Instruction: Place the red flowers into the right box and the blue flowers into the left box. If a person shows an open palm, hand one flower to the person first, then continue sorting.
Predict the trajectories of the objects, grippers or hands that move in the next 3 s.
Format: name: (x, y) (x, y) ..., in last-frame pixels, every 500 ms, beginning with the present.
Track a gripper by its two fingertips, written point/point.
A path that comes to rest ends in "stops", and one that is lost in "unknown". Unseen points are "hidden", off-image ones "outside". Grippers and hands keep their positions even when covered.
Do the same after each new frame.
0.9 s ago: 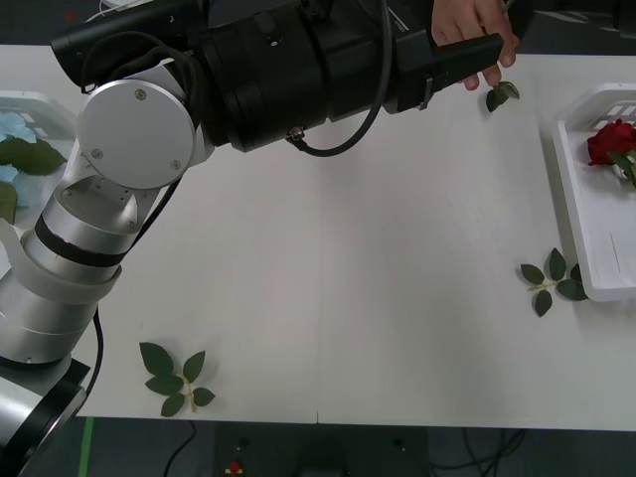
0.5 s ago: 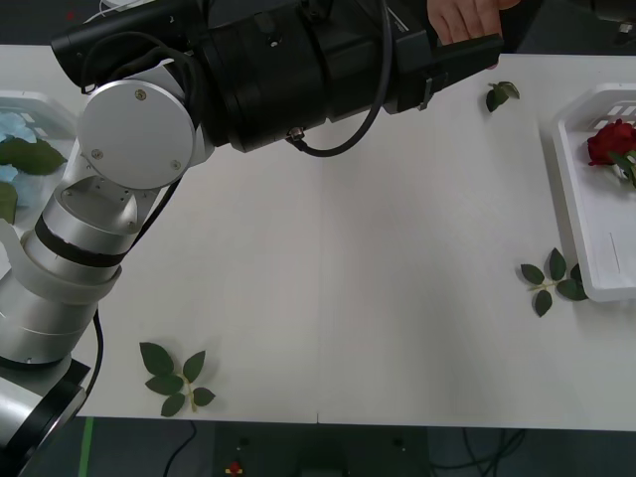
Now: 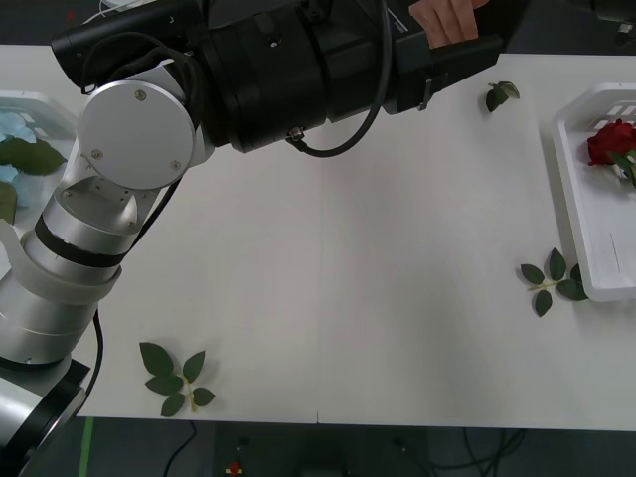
robot's left gripper: (494, 36)/outside (494, 36)/outside (489, 41)/outside (356, 80)/(325, 19) (175, 141)/(176, 94) (180, 209)/(179, 167) (175, 218)/(173, 163)
robot's right gripper: outside outside outside (556, 48)/(597, 5) (633, 104)/outside (618, 170)/(628, 97) (613, 188)/(618, 115)

